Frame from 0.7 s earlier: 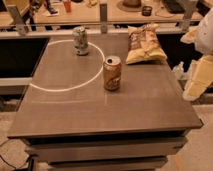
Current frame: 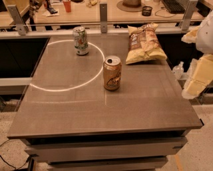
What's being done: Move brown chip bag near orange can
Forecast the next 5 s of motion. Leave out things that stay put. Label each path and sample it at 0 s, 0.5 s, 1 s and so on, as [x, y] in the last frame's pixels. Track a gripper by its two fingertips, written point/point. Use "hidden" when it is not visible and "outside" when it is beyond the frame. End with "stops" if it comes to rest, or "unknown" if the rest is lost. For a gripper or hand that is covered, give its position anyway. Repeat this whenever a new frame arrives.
robot gripper: [187, 96]/[183, 39] [183, 88]/[197, 38] [183, 80]/[207, 37] [183, 70]/[212, 35] [181, 64]/[211, 32] [176, 61]/[204, 30] [171, 59]/[194, 29] [166, 56]/[187, 27] [163, 53]/[182, 25] [159, 53]/[177, 25] [154, 57]/[169, 30]

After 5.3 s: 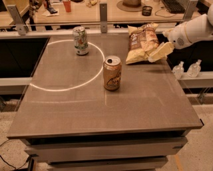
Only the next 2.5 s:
brown chip bag: [145, 45] [145, 45] [144, 45] [142, 46] [139, 49] [137, 51]
robot gripper: [150, 60]/[164, 33] [146, 62]/[158, 36] [144, 60]/[155, 40] [144, 57]/[151, 43] [144, 56]/[149, 43] [144, 56]/[148, 43]

